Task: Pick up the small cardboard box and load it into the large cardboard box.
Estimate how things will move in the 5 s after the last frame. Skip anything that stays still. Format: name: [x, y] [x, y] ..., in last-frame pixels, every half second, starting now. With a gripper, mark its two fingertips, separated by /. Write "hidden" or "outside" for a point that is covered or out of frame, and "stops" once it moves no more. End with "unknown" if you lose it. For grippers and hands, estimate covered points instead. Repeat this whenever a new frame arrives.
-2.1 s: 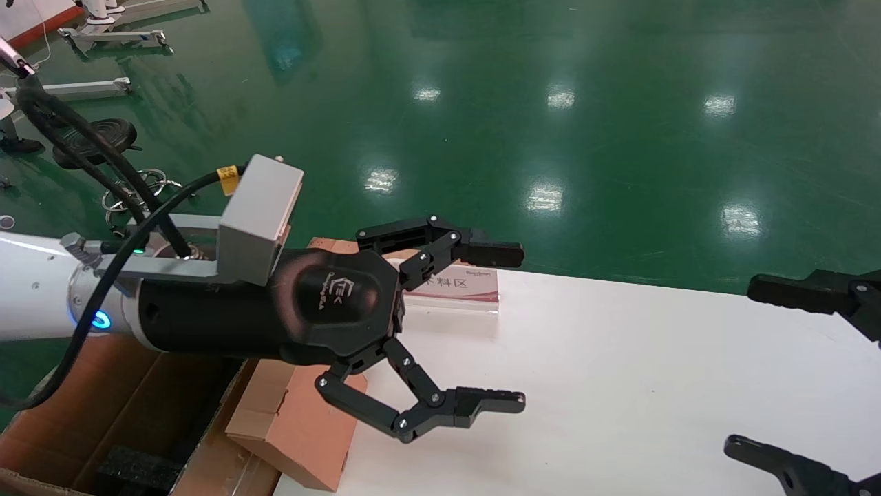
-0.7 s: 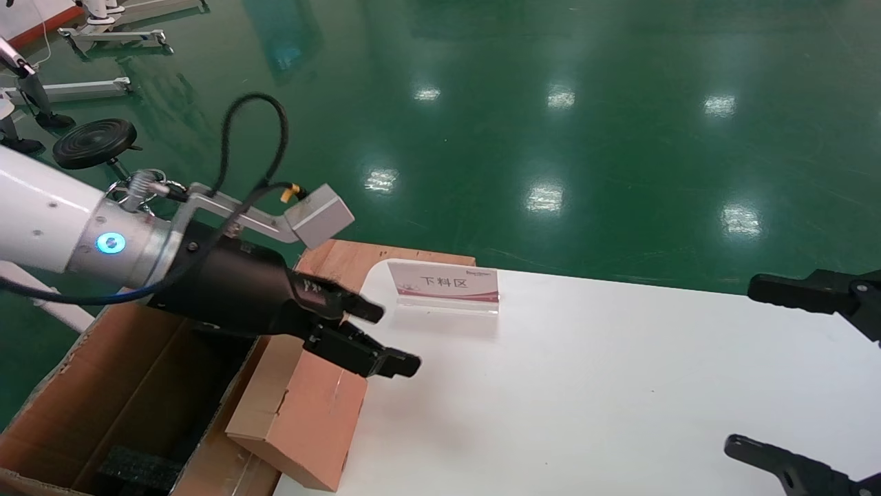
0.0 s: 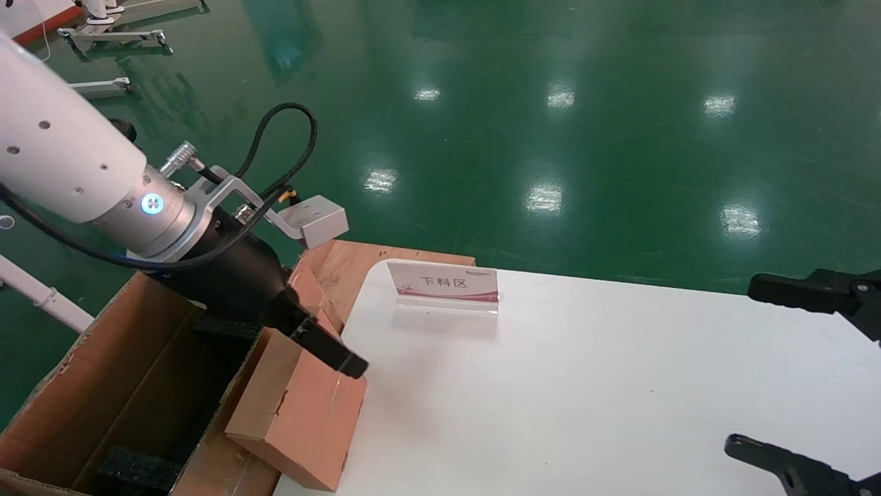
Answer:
small cardboard box: [297, 397] [297, 397] [297, 397] [297, 397] [297, 397] [297, 397] [297, 397] [294, 395] [295, 378] [306, 292] [240, 186]
left gripper: [335, 338]/[363, 371] [262, 338]/[277, 364] [268, 349]/[286, 378] [275, 360]/[296, 391] [280, 369]/[302, 402] [282, 375]/[304, 408] [282, 378]/[302, 408] [280, 383]/[296, 402] [282, 369]/[293, 382] [293, 284]/[304, 297] [238, 184]/[247, 194]
right gripper: [749, 288]/[725, 445] [749, 288]/[725, 445] [749, 288]/[725, 445] [749, 288]/[725, 445] [748, 288]/[725, 445] [748, 288]/[724, 444] [735, 296]/[714, 425] [717, 317]/[704, 389] [709, 338]/[705, 363] [713, 327]/[704, 375] [727, 304]/[709, 409]

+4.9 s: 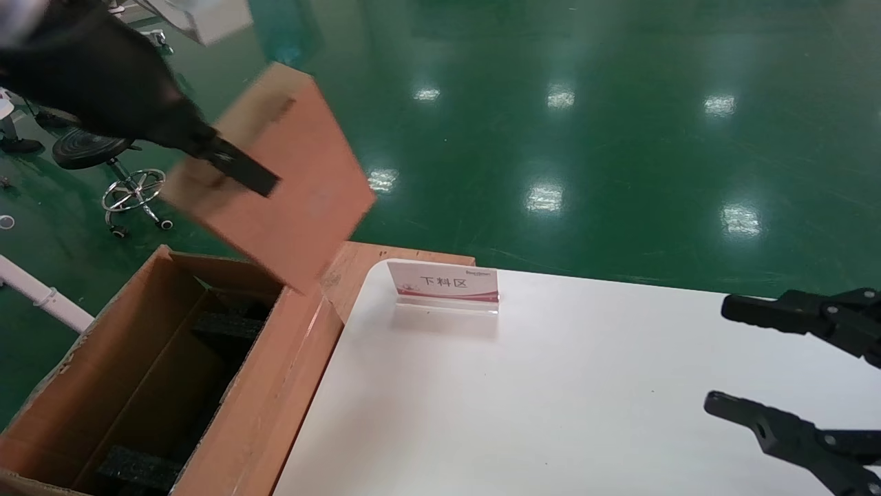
small cardboard box: [270, 176] [121, 226] [90, 298] [84, 329] [80, 350] [95, 363] [101, 369] [101, 366] [101, 361] [105, 360] [107, 367]
left gripper: [263, 176]/[274, 186] [139, 215]/[142, 227] [101, 277]/[102, 291] [85, 312]/[84, 327] [76, 339]/[75, 354] [86, 351]/[84, 366] [89, 357]/[87, 372] [89, 355]/[87, 370] [92, 348]/[90, 363] [102, 344]/[101, 358] [107, 351]/[107, 365]
right gripper: [723, 307]/[706, 402] [742, 291]/[720, 435] [749, 288]/[725, 445] stops

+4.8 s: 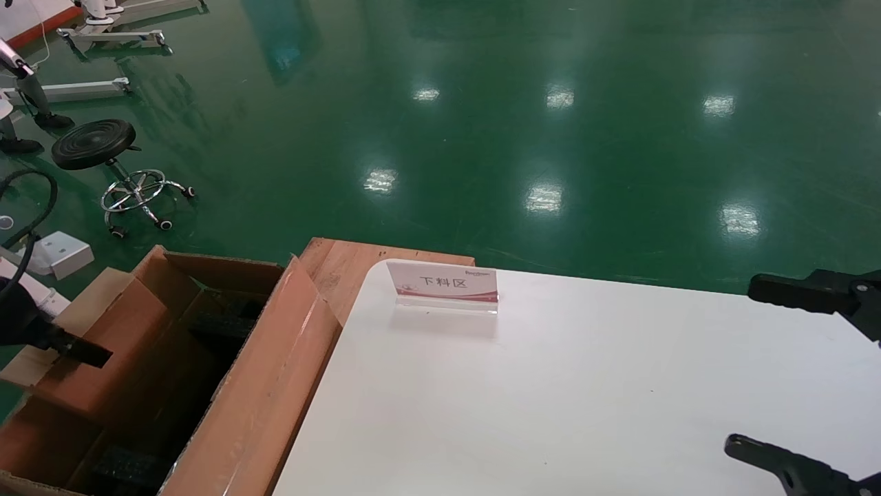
small cardboard box: [107, 362] [107, 374] [108, 383] [108, 385] [105, 383] [136, 400] [197, 412] stops
left gripper: [107, 346]/[107, 360] [107, 358]/[107, 373] [106, 365]/[105, 380] [105, 362]/[105, 381] [112, 357]/[112, 384] [116, 355]/[113, 386] [135, 314]/[139, 344] [216, 279]/[225, 325] [297, 244]/[311, 305] [379, 232]/[393, 311] [462, 254]/[471, 354]

